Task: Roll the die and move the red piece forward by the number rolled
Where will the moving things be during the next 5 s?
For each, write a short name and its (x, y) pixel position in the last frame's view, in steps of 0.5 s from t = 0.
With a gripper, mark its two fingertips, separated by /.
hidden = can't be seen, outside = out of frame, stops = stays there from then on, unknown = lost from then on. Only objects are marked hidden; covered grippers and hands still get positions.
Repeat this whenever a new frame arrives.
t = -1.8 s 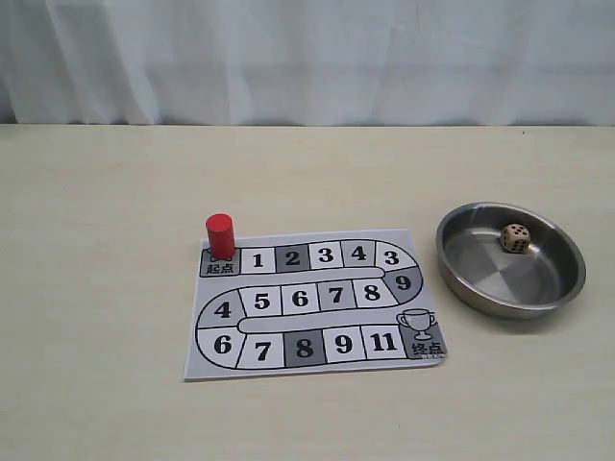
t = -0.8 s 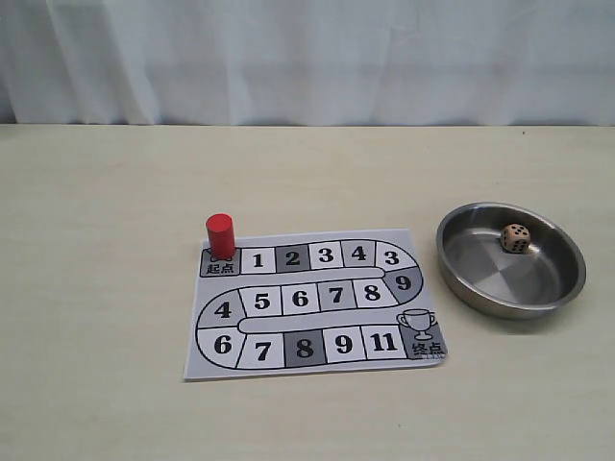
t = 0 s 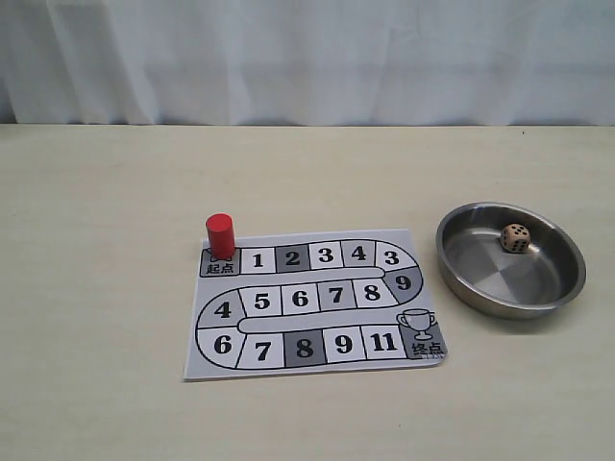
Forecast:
wooden die: (515, 238) (515, 238) (515, 238) (515, 238) (515, 238) hidden hidden (495, 316) (395, 306) (374, 307) (353, 308)
robot's right gripper: outside (550, 181)/(598, 179) (500, 221)/(543, 222) (496, 226)/(536, 232) (492, 238)/(525, 243) (518, 231)/(548, 234) (575, 328)/(610, 332) (468, 302)/(497, 314) (436, 278)/(475, 298) (448, 308)/(453, 310) (407, 308)/(410, 308)

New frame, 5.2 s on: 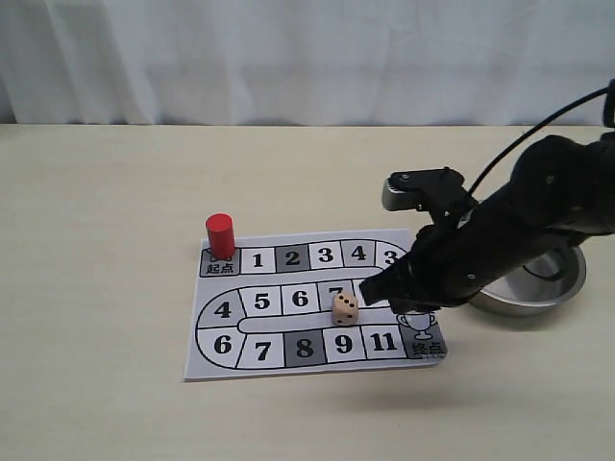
red cylinder game piece: (221, 236) (221, 236) (221, 236) (221, 236) (221, 236) (221, 236) (221, 236) (221, 236) (221, 237) (233, 222) (262, 219)
robot's right gripper: (392, 304)/(395, 303) (357, 329)/(360, 328) (362, 340)/(365, 338) (362, 339)/(365, 337) (362, 339)/(365, 337) (278, 251)/(317, 236) (188, 227)/(241, 205) (185, 241)/(233, 214) (199, 241)/(224, 226) (216, 214)/(241, 200) (235, 245)/(260, 232)

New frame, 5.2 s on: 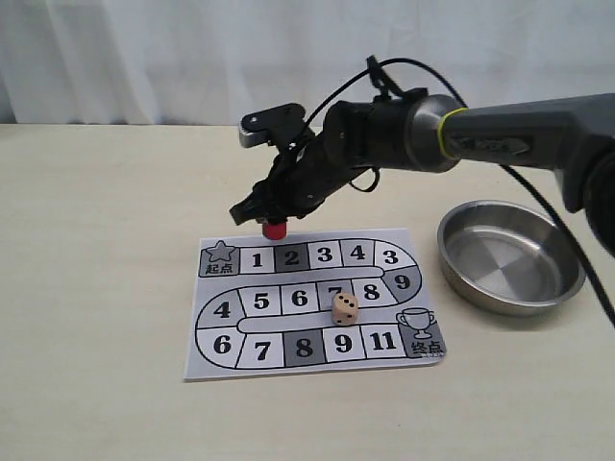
red cylinder game piece: (274, 217) (297, 233) (313, 237) (329, 240) stops
robot's right gripper: (254, 219)/(279, 208) (271, 243)/(295, 231) (312, 246)/(336, 236) (324, 197)/(360, 191) (489, 219)/(493, 219) (528, 233)/(531, 232) (591, 201)/(596, 200) outside outside outside outside

